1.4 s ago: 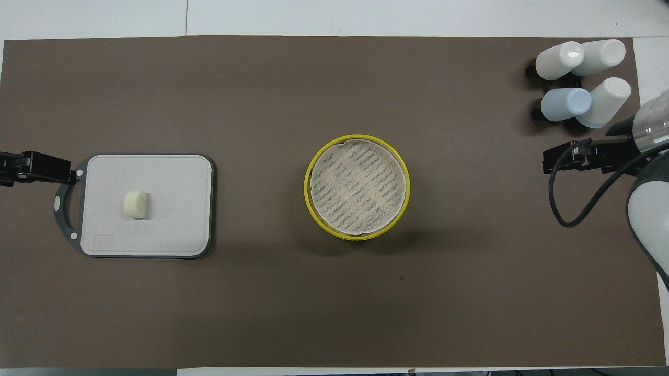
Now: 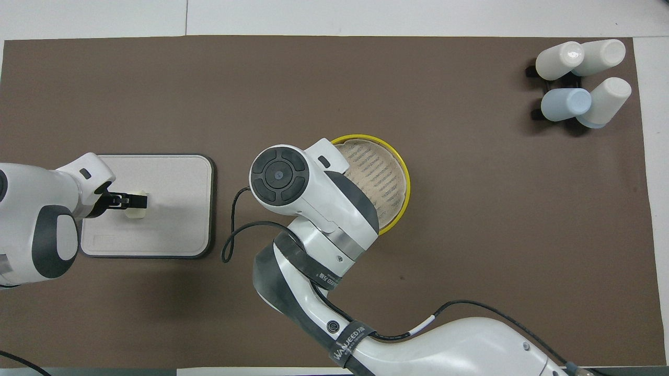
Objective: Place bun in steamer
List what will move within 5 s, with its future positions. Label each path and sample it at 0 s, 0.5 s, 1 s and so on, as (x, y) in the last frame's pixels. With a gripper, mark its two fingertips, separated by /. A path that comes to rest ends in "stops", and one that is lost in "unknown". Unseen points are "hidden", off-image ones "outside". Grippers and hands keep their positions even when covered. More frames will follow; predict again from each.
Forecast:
white bun: (136, 204) (136, 204) (148, 187) (244, 151) hidden hidden hidden hidden hidden hidden hidden
yellow-rimmed steamer lid with white liner: (358, 187) (361, 189) (433, 179) (584, 156) (606, 155) (597, 159) hidden (401, 181) (369, 186) (359, 189) (357, 188)
robot's left gripper: (140, 201)/(102, 200) (143, 201)/(115, 200) (135, 199)/(122, 199) (254, 142)/(241, 147) (357, 183)/(346, 187) (357, 181)/(337, 188) (330, 161)/(293, 179) (174, 143)/(124, 159) (97, 173)/(39, 179) (95, 181)/(37, 187) (92, 176)/(34, 183)
robot's right gripper: (328, 196)/(287, 193) (318, 202)/(301, 202) (352, 182)/(348, 182) (500, 161)/(495, 161) (567, 163)/(562, 164) (554, 169)/(550, 170) (506, 157)/(501, 157) (342, 184)/(338, 184) (316, 184)/(312, 184) (309, 185)/(305, 185) (309, 179)/(305, 178)

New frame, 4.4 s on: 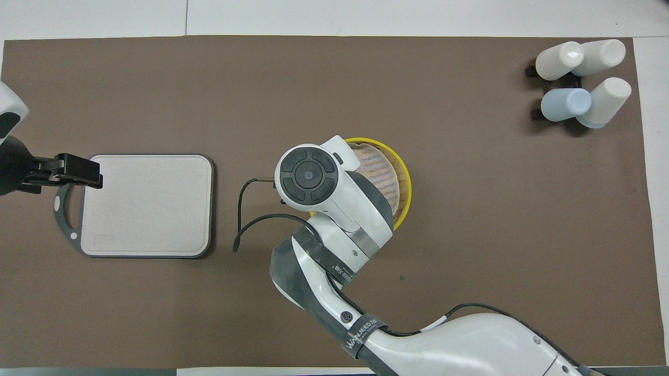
robot's right gripper: (309, 186)/(306, 186) (309, 179)/(305, 179) (313, 165)/(301, 164) (324, 157)/(289, 155) (361, 151)/(319, 147) (513, 163)/(458, 158) (581, 198)/(522, 195) (596, 179)/(540, 172) (604, 177)/(548, 170) (614, 176)/(558, 170) (613, 176)/(557, 170)

